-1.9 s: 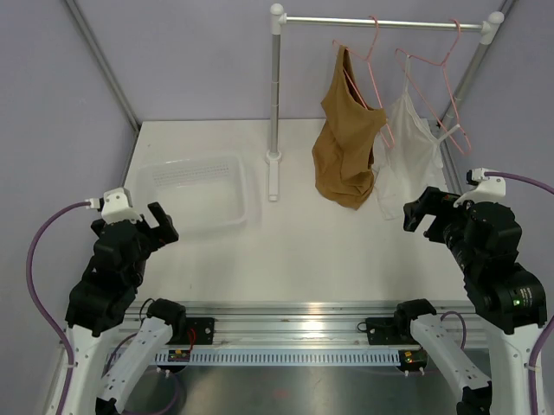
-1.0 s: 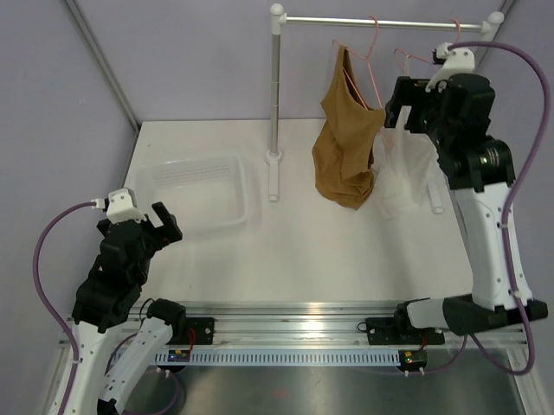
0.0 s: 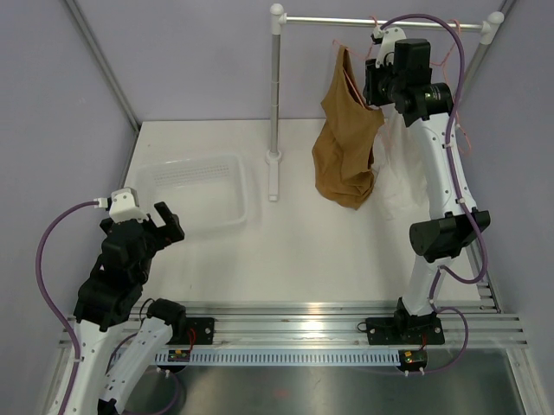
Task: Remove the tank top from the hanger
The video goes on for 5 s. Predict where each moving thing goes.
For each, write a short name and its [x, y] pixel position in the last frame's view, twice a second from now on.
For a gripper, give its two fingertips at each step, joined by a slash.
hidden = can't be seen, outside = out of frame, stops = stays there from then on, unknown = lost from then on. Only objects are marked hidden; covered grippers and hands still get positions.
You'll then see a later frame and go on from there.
brown tank top: [347, 137] [346, 130] [348, 126] [352, 168] [349, 204] [345, 213] [329, 217] [312, 231] [312, 250] [309, 257] [309, 257]
pink wire hanger: [364, 83] [364, 73] [371, 78] [372, 139] [366, 181] [366, 193] [348, 206] [342, 194] [384, 139] [391, 121] [382, 82]
robot's left gripper: [141, 226]/[175, 215] [141, 225]/[175, 215] [141, 225]/[176, 214] [186, 180]/[218, 176] [284, 160]/[320, 172] [303, 162]/[321, 168] [275, 156]/[276, 156] [253, 183]/[254, 183] [277, 239]/[277, 239] [251, 202]/[280, 209] [227, 214]/[257, 226]
robot's right gripper: [365, 93]/[373, 91] [365, 93]/[365, 93] [376, 91]/[376, 91] [383, 166]/[383, 166] [376, 201]/[376, 201] [372, 209]/[372, 209] [364, 225]/[364, 225] [355, 217]/[355, 217] [373, 138]/[373, 138] [391, 138]/[391, 138] [381, 83]/[381, 83]

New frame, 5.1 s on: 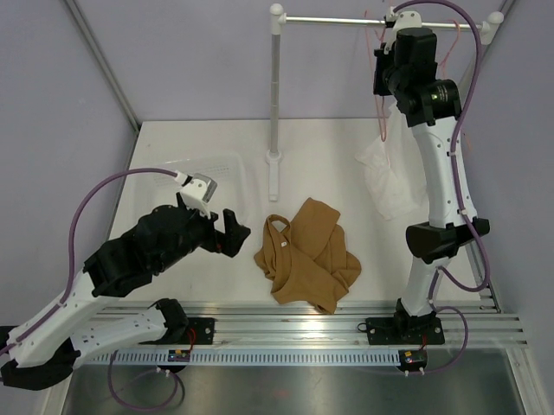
brown tank top: [309, 257] [309, 257] [309, 257] [311, 257] [313, 256] [281, 235] [213, 180] [196, 198] [207, 202] stops
pink wire hanger: [379, 71] [381, 77] [376, 83] stops
robot's left gripper: [219, 216]/[250, 229] [219, 223]/[250, 236] [250, 222]/[280, 234] [289, 247]/[316, 260] [310, 260]/[310, 260] [285, 210]/[286, 210] [195, 156]/[196, 156] [192, 179]/[192, 179] [165, 171]/[196, 160] [129, 220]/[167, 211] [127, 240]/[164, 233]
robot's right gripper: [382, 77]/[382, 77] [382, 88]/[383, 88] [381, 83]/[418, 83] [373, 166]/[404, 159] [362, 192]/[387, 179] [360, 194]/[384, 180] [359, 190]/[383, 177] [363, 185]/[387, 172] [365, 189]/[391, 178] [400, 203]/[438, 203] [405, 214]/[443, 216]

